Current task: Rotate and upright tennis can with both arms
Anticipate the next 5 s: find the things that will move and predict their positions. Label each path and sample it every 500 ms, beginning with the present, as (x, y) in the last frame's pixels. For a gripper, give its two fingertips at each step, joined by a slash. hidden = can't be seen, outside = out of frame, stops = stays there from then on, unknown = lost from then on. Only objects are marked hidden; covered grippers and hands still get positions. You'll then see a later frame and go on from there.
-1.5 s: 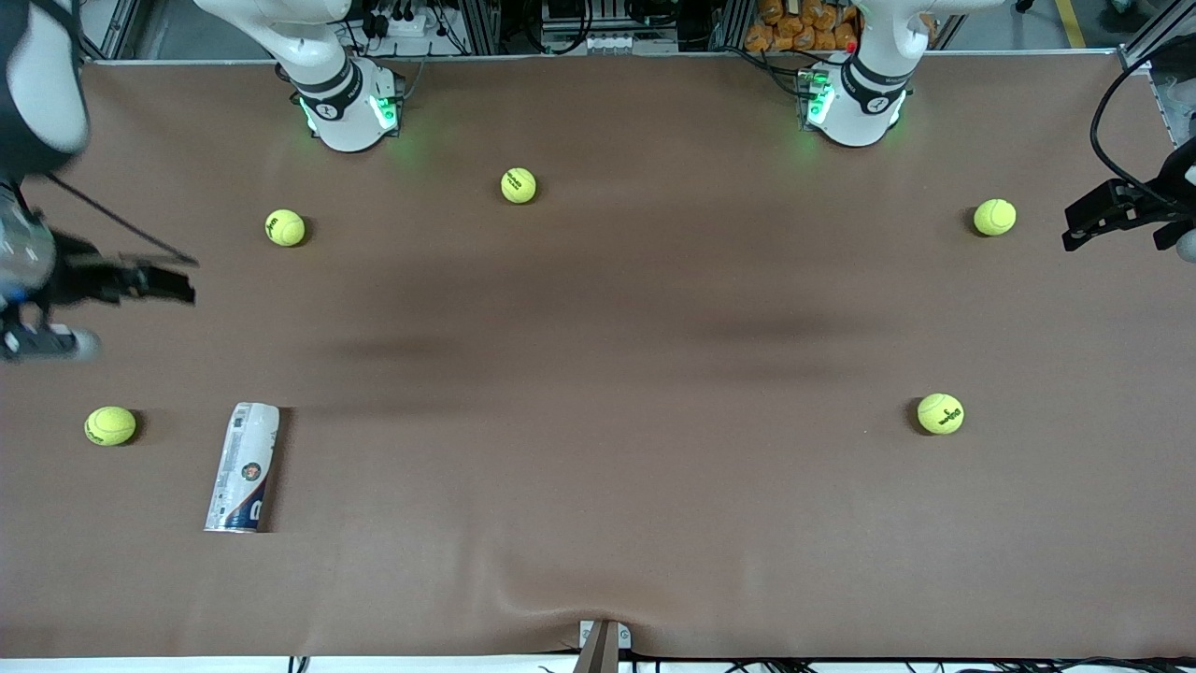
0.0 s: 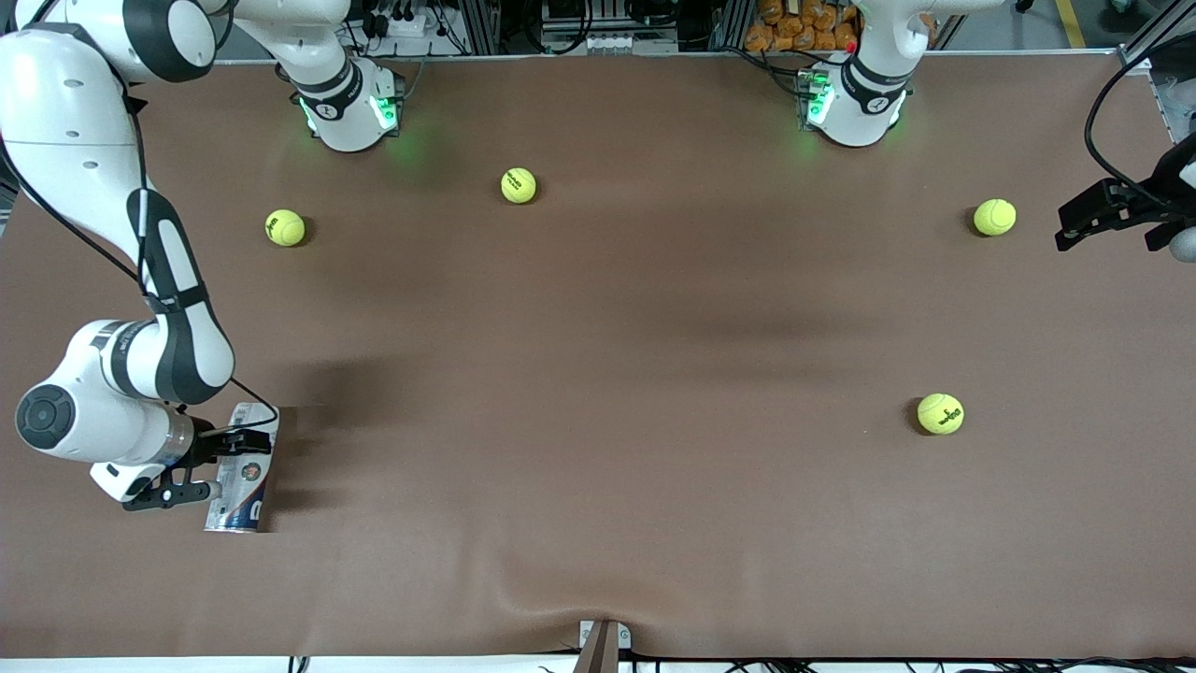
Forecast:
white and blue tennis can: (243, 467) (243, 467) (239, 467) (257, 465) (385, 431) (547, 372) (596, 348) (603, 365) (605, 376) stops
robot's left gripper: (1062, 244)/(1146, 243) (1064, 244)/(1148, 243) (1067, 244)/(1150, 243) (1067, 244)/(1151, 242) (1067, 244)/(1150, 243) (1066, 245)/(1149, 243) (1065, 246)/(1148, 244) (1063, 248)/(1146, 246) (1061, 248)/(1143, 246) (996, 266)/(1058, 270) (916, 304)/(954, 305)
robot's right gripper: (213, 457)/(264, 449) (224, 455)/(273, 446) (230, 453)/(264, 449) (231, 446)/(258, 440) (356, 435)/(381, 411) (523, 372)/(535, 342) (579, 372)/(577, 344) (582, 390)/(577, 357) (585, 389)/(578, 342) (517, 366)/(536, 316) (290, 401)/(353, 356)

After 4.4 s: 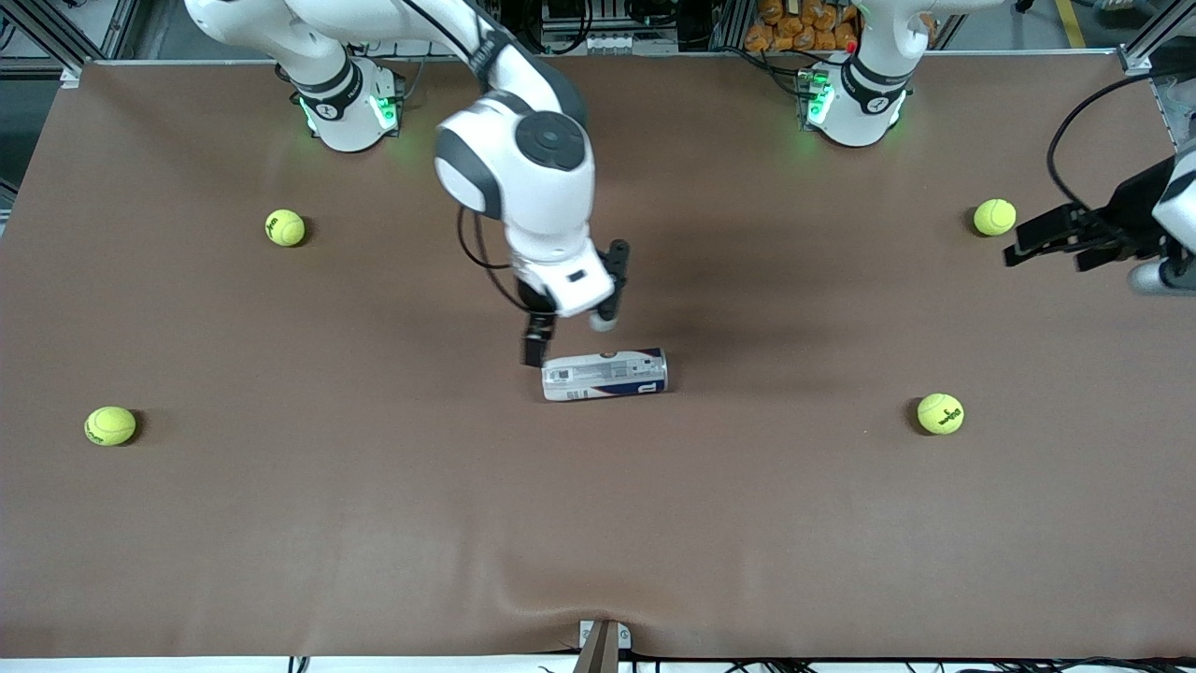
robot's left gripper: (1009, 260)/(1076, 263) (928, 299)/(968, 301) (839, 328)/(868, 325) (763, 344)/(788, 344) (722, 368)/(739, 371) (682, 371)/(697, 375) (659, 370)/(672, 373) (649, 372)/(661, 372) (647, 374)/(650, 374) stops
robot's right gripper: (539, 365)/(551, 314) (332, 403)/(389, 357) (99, 342)/(183, 313) (26, 261)/(111, 253) (18, 241)/(100, 241) (17, 224)/(100, 224) (1, 199)/(87, 199) (25, 207)/(100, 204) (35, 229)/(113, 226) (24, 228)/(103, 227) (6, 225)/(84, 227)

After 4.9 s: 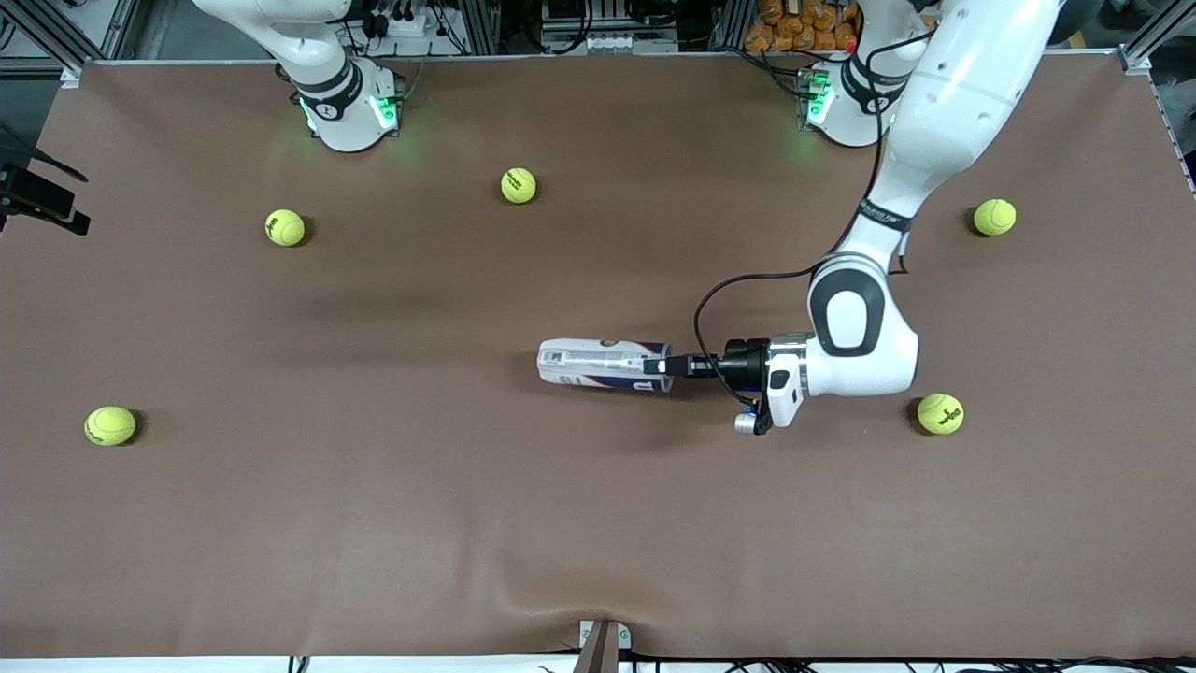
white and blue tennis can: (605, 365) (622, 355) (617, 335) (613, 314) (622, 312) (615, 312) stops
robot's left gripper: (644, 367)/(645, 367) (646, 358)/(648, 358) (633, 347)/(636, 347) (598, 306)/(601, 305) (600, 301)/(603, 300) (591, 303)/(594, 302) (588, 305)/(598, 302) (572, 308)/(606, 298) (570, 314)/(627, 296) (655, 344)/(717, 324) (745, 381)/(808, 360)
robot's right gripper: (6, 225)/(84, 227) (16, 227)/(95, 228) (17, 228)/(96, 229) (18, 229)/(96, 229) (19, 229)/(97, 229) (19, 229)/(97, 229) (19, 229)/(97, 229) (18, 229)/(96, 229) (17, 228)/(95, 229) (18, 229)/(97, 229) (42, 233)/(117, 231)

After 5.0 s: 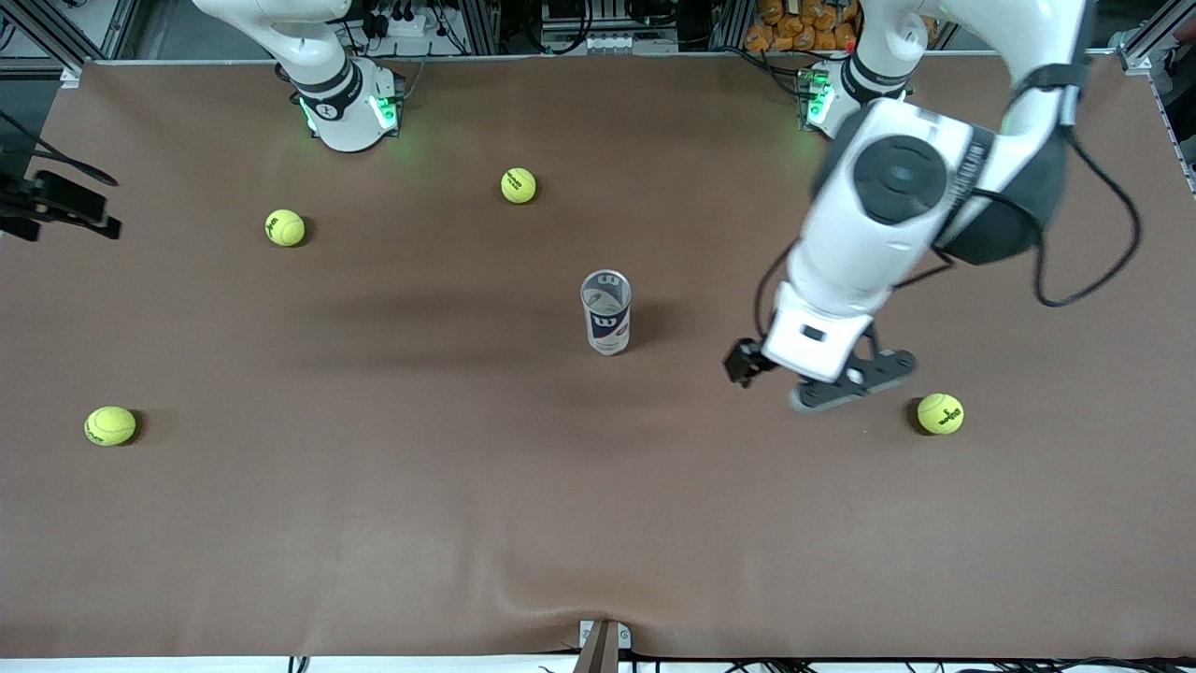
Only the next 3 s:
robot's left gripper: (748, 382)/(812, 361) (861, 390)/(928, 375) (968, 338)/(1045, 325) (1013, 200)/(1099, 187) (1069, 228)/(1156, 220) stops
robot's right gripper: (46, 234)/(121, 232) (190, 247)/(262, 231) (156, 261)/(228, 254) (60, 224)/(136, 224) (45, 209)/(125, 207) stops

